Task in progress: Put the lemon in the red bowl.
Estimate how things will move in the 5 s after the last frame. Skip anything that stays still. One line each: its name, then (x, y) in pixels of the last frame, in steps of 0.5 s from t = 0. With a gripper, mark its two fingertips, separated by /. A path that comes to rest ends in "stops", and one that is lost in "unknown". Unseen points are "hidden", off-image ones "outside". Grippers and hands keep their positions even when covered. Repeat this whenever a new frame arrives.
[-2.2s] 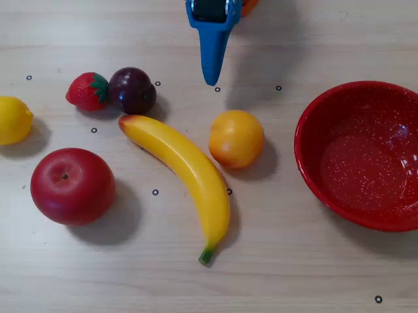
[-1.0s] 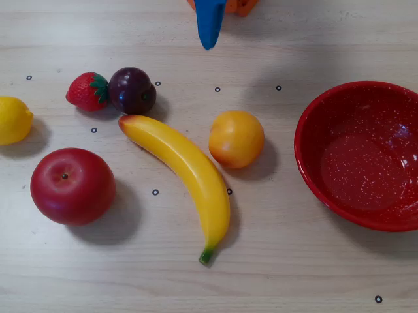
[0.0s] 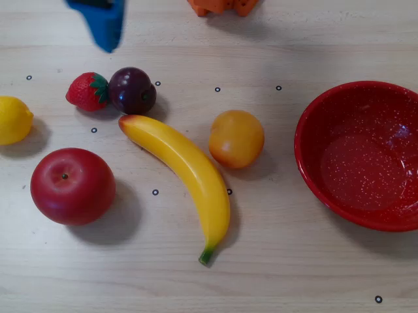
blue gripper: (108, 52)/(113, 48) (36, 55)/(44, 52) (5, 58)/(8, 52) (0, 76)/(3, 59) (0, 104)/(16, 71) (0, 128)/(21, 86) (0, 141)/(19, 97) (0, 151)/(20, 104) (0, 148)/(20, 104) (0, 145)/(20, 104) (0, 143)/(20, 103)

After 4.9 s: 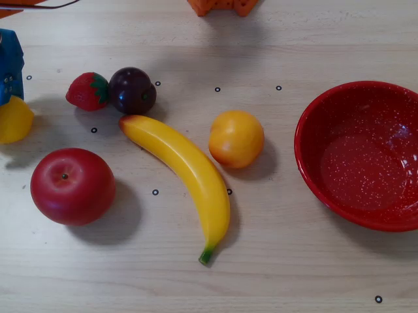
yellow lemon: (8, 119) (10, 115) (18, 109) (28, 64) (128, 27) (280, 11) (362, 62) (389, 121) (393, 152) (381, 148) (356, 134)
blue gripper: (0, 143)/(20, 104) (0, 142)/(19, 101) (2, 140)/(25, 93) (6, 98)/(39, 51) (113, 60)/(132, 20) (283, 42)/(267, 7) (386, 91)/(338, 55) (409, 133)/(355, 104) (370, 125)/(328, 93) (285, 73)/(270, 34) (220, 62)/(221, 28)

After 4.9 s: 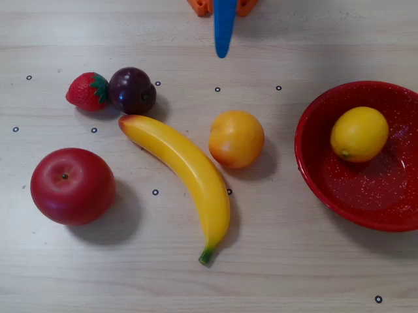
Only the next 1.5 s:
yellow lemon: (359, 134) (353, 134) (363, 136) (370, 142)
blue gripper: (221, 57)/(222, 20) (217, 80)/(218, 56) (218, 90)/(219, 76) (219, 85)/(219, 81)

